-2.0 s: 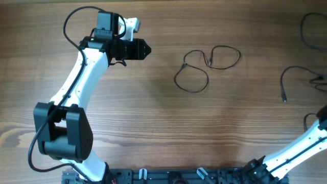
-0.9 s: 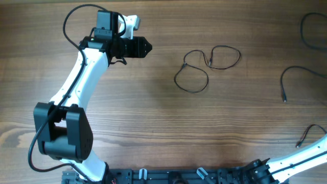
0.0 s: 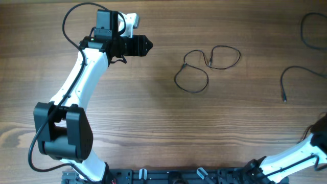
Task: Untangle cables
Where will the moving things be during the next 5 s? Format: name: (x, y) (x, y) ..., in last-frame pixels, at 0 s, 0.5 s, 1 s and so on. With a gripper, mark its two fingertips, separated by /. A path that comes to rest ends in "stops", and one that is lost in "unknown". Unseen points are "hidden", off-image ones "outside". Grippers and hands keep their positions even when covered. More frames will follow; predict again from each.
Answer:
robot's left gripper: (141, 44)/(152, 45) (134, 46)/(148, 47) (110, 47)/(125, 43) (104, 51)/(121, 48) (103, 54)/(120, 52) (103, 55)/(120, 52) (103, 55)/(121, 52) (103, 55)/(121, 52) (102, 52)/(119, 50) stops
robot's right gripper: outside (308, 19)/outside (243, 17)/(273, 20) (204, 35)/(228, 32) (199, 52)/(222, 51) (196, 65)/(217, 63) (203, 67)/(205, 67) (197, 69)/(204, 68) (191, 71)/(201, 68) (189, 70)/(198, 66) (192, 71)/(194, 69)

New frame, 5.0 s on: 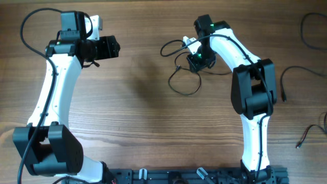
thin black USB cable: (202, 70) (200, 72) (200, 73) (200, 73) (201, 73) (202, 74) (206, 64) (241, 54) (285, 57) (318, 83) (314, 82)
robot's left gripper: (101, 50)/(119, 47) (101, 50)/(120, 47) (102, 49)/(120, 47) (101, 47)/(119, 44) (101, 47)/(119, 44) (101, 47)/(119, 44) (102, 47)/(121, 45) (107, 50)/(126, 48) (118, 49)/(137, 49) (118, 51)/(137, 51) (124, 52)/(143, 53)
robot's right gripper: (192, 71)/(194, 69) (193, 74)/(194, 74) (189, 76)/(198, 73) (189, 77)/(198, 72) (194, 75)/(197, 74) (199, 76)/(199, 76) (210, 55)/(210, 55) (257, 33)/(258, 33) (321, 32)/(321, 32) outside outside

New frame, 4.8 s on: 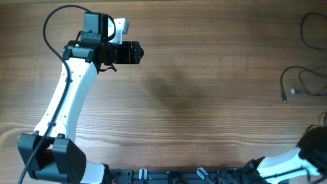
robot's left gripper: (124, 52)/(143, 53) (124, 52)/(144, 53) (128, 50)/(147, 52) (132, 49)/(153, 51) (132, 49)/(153, 51) (130, 48)/(152, 51) (115, 40)/(141, 42) (100, 41)/(129, 41) (98, 44)/(127, 41) (108, 33)/(136, 36) (117, 36)/(143, 40)
robot's right gripper: outside outside outside outside outside outside outside (274, 28)/(300, 38) (238, 28)/(266, 32) (213, 28)/(242, 29) (207, 26)/(235, 27)

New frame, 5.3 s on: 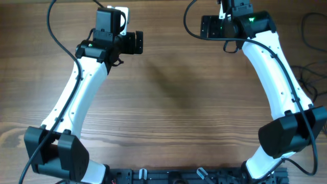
robot's left gripper: (114, 36)/(140, 39) (109, 36)/(136, 38) (109, 36)/(136, 38) (109, 36)/(136, 38) (109, 36)/(136, 38) (109, 36)/(136, 38) (109, 36)/(136, 38) (109, 36)/(136, 38) (109, 41)/(135, 42) (99, 73)/(125, 70) (94, 101)/(118, 97)

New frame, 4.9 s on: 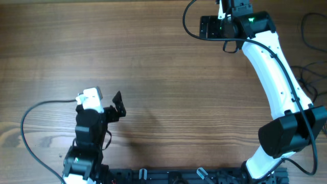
robot's left gripper: (93, 97)/(119, 93) (89, 108)/(114, 103) (86, 107)/(111, 101) (84, 104)/(108, 98) (81, 100)/(105, 94) (81, 100)/(106, 94) (80, 99)/(107, 95) stops

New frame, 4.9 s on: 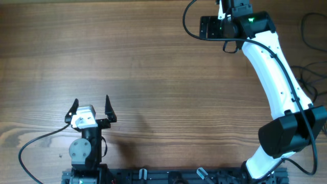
robot's right gripper: (202, 29)/(229, 28) (202, 27)/(229, 26) (210, 17)/(239, 17) (231, 40)/(260, 43) (234, 65)/(262, 67) (232, 82)/(259, 83) (235, 90)/(262, 91) (235, 95)/(262, 94) (235, 96)/(262, 95) (234, 94)/(262, 91) (233, 95)/(260, 92)

